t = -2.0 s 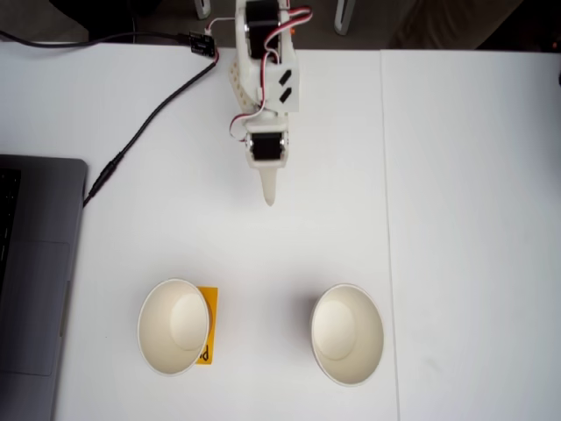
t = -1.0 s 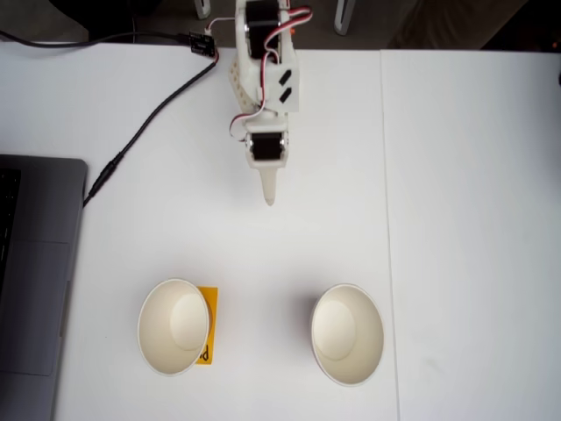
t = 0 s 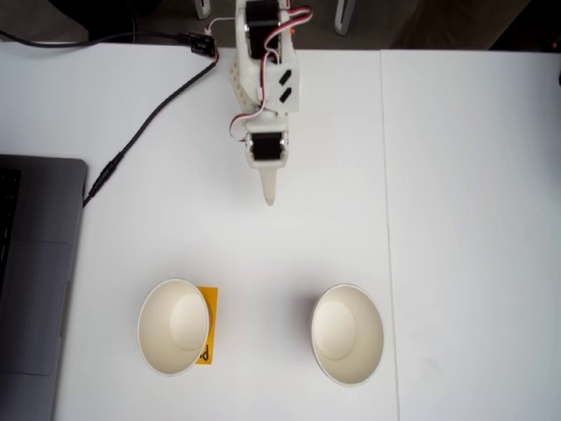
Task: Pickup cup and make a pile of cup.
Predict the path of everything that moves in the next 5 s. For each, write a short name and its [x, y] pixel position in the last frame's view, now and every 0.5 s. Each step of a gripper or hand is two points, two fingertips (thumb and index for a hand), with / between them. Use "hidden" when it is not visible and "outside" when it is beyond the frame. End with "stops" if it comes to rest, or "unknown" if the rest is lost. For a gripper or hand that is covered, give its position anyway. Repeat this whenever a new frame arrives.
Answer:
white robot gripper: [270, 204]/[270, 201] [270, 204]/[270, 201] [271, 204]/[271, 201] [271, 201]/[271, 198] [265, 212]/[265, 208] [249, 243]/[249, 239] [233, 275]/[234, 270] [218, 297]/[219, 292] [203, 306]/[204, 300] [192, 311]/[194, 304] [186, 311]/[189, 303]

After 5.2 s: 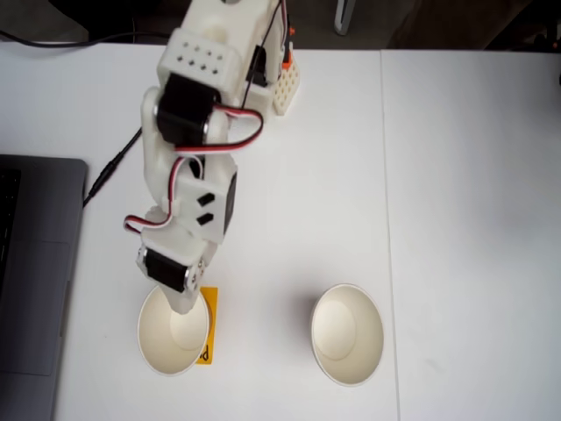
white robot gripper: [184, 311]/[188, 303] [182, 313]/[189, 297] [174, 315]/[188, 286] [150, 344]/[185, 283] [156, 323]/[193, 254] [162, 323]/[195, 254] [165, 331]/[195, 263] [169, 335]/[196, 269] [173, 335]/[197, 273] [180, 325]/[198, 276] [191, 296]/[197, 278]

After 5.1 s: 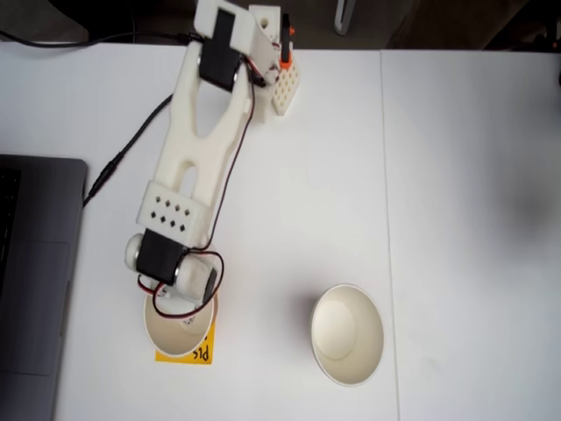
paper cup with yellow sticky note: [181, 316] [174, 322] [193, 329] [244, 303] [296, 291] [347, 285] [375, 282] [371, 285] [366, 288] [364, 289] [364, 292]
white robot gripper: [193, 290]/[197, 278] [188, 293]/[192, 282] [201, 299]/[204, 289] [248, 277]/[249, 269] [295, 266]/[295, 258] [339, 259]/[338, 252] [365, 255]/[364, 247] [363, 255]/[361, 247] stops

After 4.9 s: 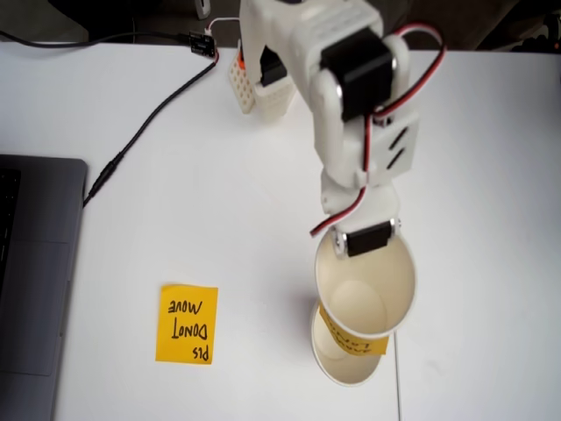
paper cup with yellow sticky note: [364, 289] [366, 303] [346, 316] [346, 316] [361, 312] [354, 305] [347, 317] stops
plain paper cup: [346, 334] [346, 334] [344, 334] [344, 334] [344, 334] [342, 319] stops
white robot gripper: [359, 255]/[358, 247] [361, 268]/[359, 260] [343, 281]/[341, 273] [343, 281]/[341, 273] [356, 275]/[353, 268] [350, 269]/[348, 261] [349, 305]/[341, 250] [343, 341]/[330, 248] [286, 313]/[286, 229] [260, 281]/[265, 215] [261, 247]/[263, 212]

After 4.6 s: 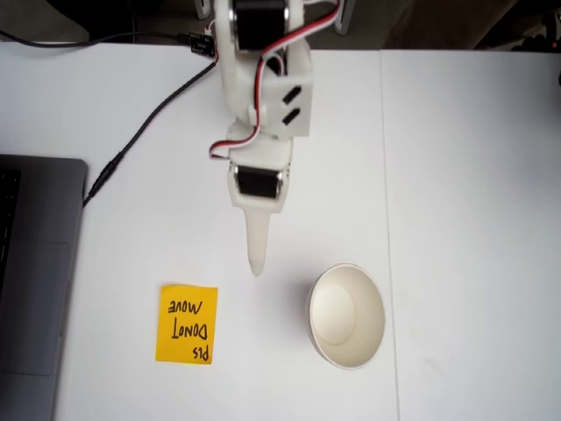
white robot gripper: [257, 275]/[262, 212] [262, 240]/[264, 212] [265, 218]/[265, 212] [268, 214]/[268, 209] [272, 210]/[272, 206] stops

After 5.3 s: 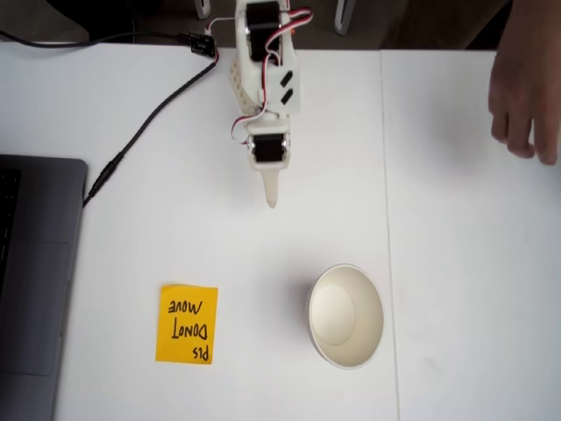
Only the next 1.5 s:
human hand: [558, 125]/[549, 160] [430, 265]/[423, 325] [381, 322]/[382, 393] [386, 323]/[395, 396]

